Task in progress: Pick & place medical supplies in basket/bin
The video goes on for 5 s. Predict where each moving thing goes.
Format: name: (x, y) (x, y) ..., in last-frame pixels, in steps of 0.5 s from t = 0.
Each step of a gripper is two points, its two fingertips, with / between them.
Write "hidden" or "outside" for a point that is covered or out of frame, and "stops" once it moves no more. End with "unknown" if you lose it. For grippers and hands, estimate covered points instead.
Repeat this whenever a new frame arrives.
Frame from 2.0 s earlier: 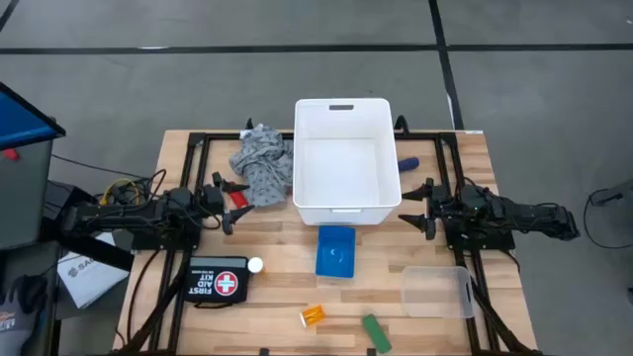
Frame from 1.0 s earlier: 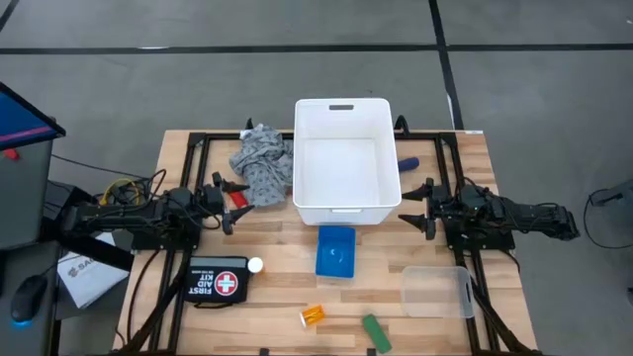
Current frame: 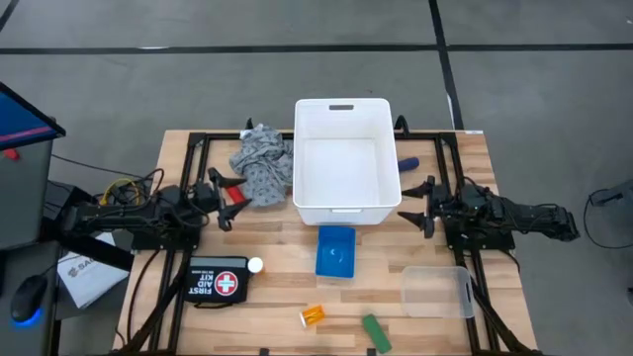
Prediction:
grey patterned cloth: (263, 166) (263, 166) (263, 166) (263, 166) (263, 166) (263, 168) (260, 156) (272, 136) (316, 141) (336, 159) (344, 164)
robot's left gripper: (247, 180)/(252, 199) (237, 171)/(243, 190) (223, 153)/(234, 167) (226, 152)/(238, 167) (244, 132)/(259, 150) (243, 144)/(254, 158) (254, 150)/(254, 151) (243, 119)/(243, 119) (291, 122)/(291, 123) (330, 103)/(333, 108) (295, 118)/(302, 135)
robot's right gripper: (397, 211)/(399, 192) (399, 199)/(402, 182) (411, 175)/(416, 161) (418, 190)/(416, 170) (424, 211)/(416, 189) (431, 222)/(419, 199) (431, 220)/(419, 198) (429, 221)/(417, 199) (429, 222)/(418, 198) (430, 225)/(418, 202) (428, 227)/(416, 203)

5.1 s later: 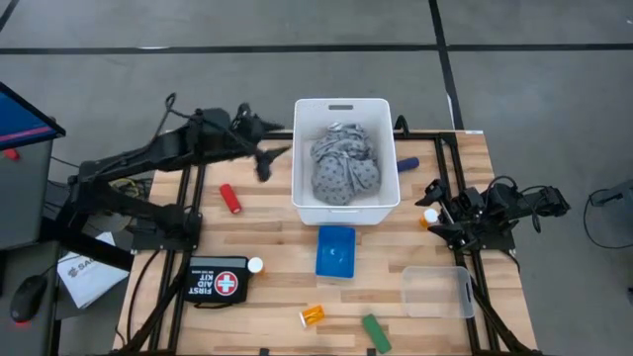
red bandage roll: (230, 198) (230, 198) (230, 198) (230, 198) (230, 198) hidden (253, 196) (260, 198) (296, 211) (330, 238) (340, 249)
robot's left gripper: (284, 131)/(290, 149) (227, 173)/(239, 182) (220, 192)/(235, 196) (225, 201)/(240, 204) (224, 207)/(237, 207) (228, 203)/(235, 203) (247, 206)/(251, 209) (262, 208)/(261, 214) (299, 218)/(298, 227) (334, 239)/(334, 248) (341, 249)/(341, 258)
robot's right gripper: (427, 229)/(415, 205) (429, 228)/(415, 207) (428, 227)/(414, 205) (428, 231)/(414, 210) (428, 231)/(414, 210) (426, 231)/(412, 210) (422, 228)/(409, 209) (433, 237)/(417, 214) (421, 240)/(406, 214) (367, 265)/(362, 233) (361, 264)/(357, 233)

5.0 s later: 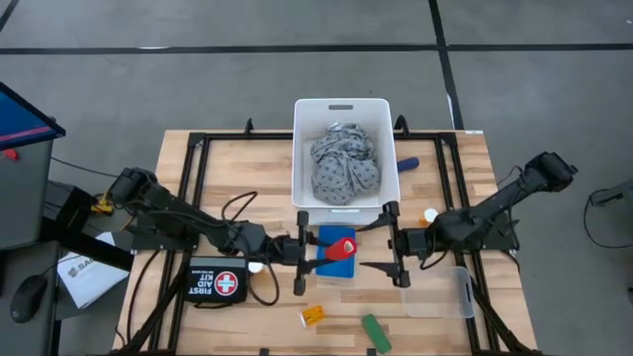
red bandage roll: (340, 249) (356, 253) (358, 251) (358, 254) (368, 267) (380, 282) (401, 300) (422, 297) (432, 294) (442, 291) (448, 290)
robot's left gripper: (341, 249)/(341, 258) (354, 251)/(354, 260) (357, 250)/(356, 260) (357, 251)/(356, 260) (350, 250)/(349, 265) (309, 262)/(304, 285) (288, 253)/(283, 277) stops
robot's right gripper: (361, 264)/(357, 233) (363, 269)/(356, 238) (362, 268)/(355, 241) (361, 264)/(358, 252) (366, 271)/(362, 261) (385, 293)/(380, 283) (401, 306)/(398, 298) (429, 304)/(431, 297) (447, 296)/(453, 291) (453, 293)/(459, 290) (451, 293)/(462, 286)

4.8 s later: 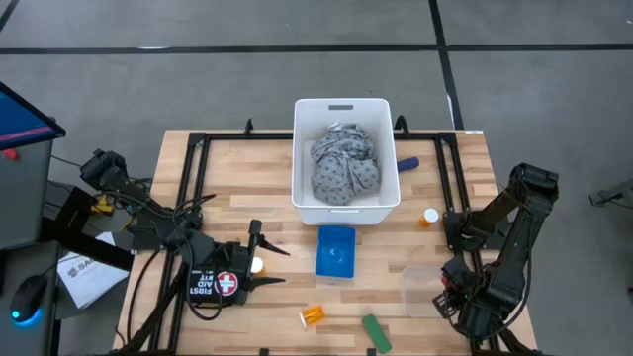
robot's right gripper: (452, 294)/(461, 288) (450, 293)/(462, 285) (416, 321)/(421, 308) (375, 340)/(378, 326) (373, 346)/(377, 330) (372, 337)/(376, 322) (369, 338)/(373, 323) (365, 337)/(370, 321) (369, 332)/(374, 316) (373, 328)/(376, 316) (371, 328)/(374, 317)

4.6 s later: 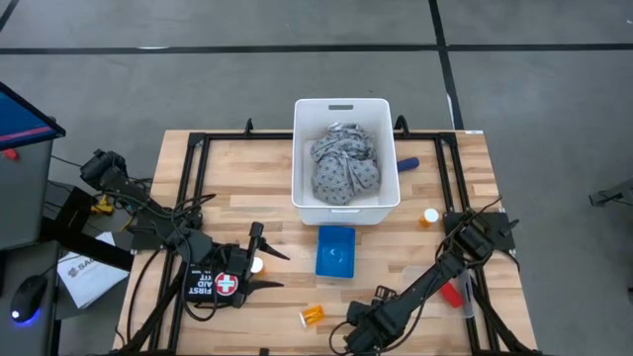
robot's right gripper: (373, 327)/(376, 316) (371, 325)/(374, 314) (387, 306)/(391, 296) (415, 292)/(421, 283) (431, 281)/(439, 274) (430, 291)/(438, 284) (429, 292)/(440, 282) (421, 288)/(432, 277) (412, 245)/(419, 232) (422, 164)/(432, 157) (434, 137)/(446, 133)

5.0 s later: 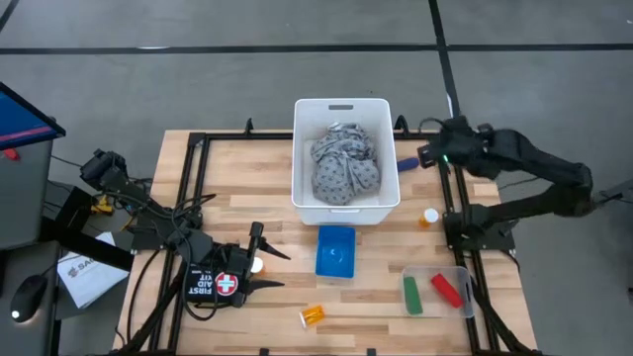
robot's left gripper: (290, 261)/(284, 285) (290, 261)/(284, 285) (290, 261)/(284, 285) (290, 261)/(284, 285) (291, 258)/(285, 282) (292, 255)/(287, 279) (293, 252)/(289, 276) stops
robot's right gripper: (434, 137)/(446, 133) (438, 147)/(444, 138) (441, 160)/(443, 150) (428, 158)/(433, 146) (418, 160)/(423, 148) (409, 168)/(413, 156) (402, 170)/(404, 157) (396, 171)/(398, 158) (397, 169)/(400, 157) (398, 166)/(403, 156) (404, 162)/(409, 155)

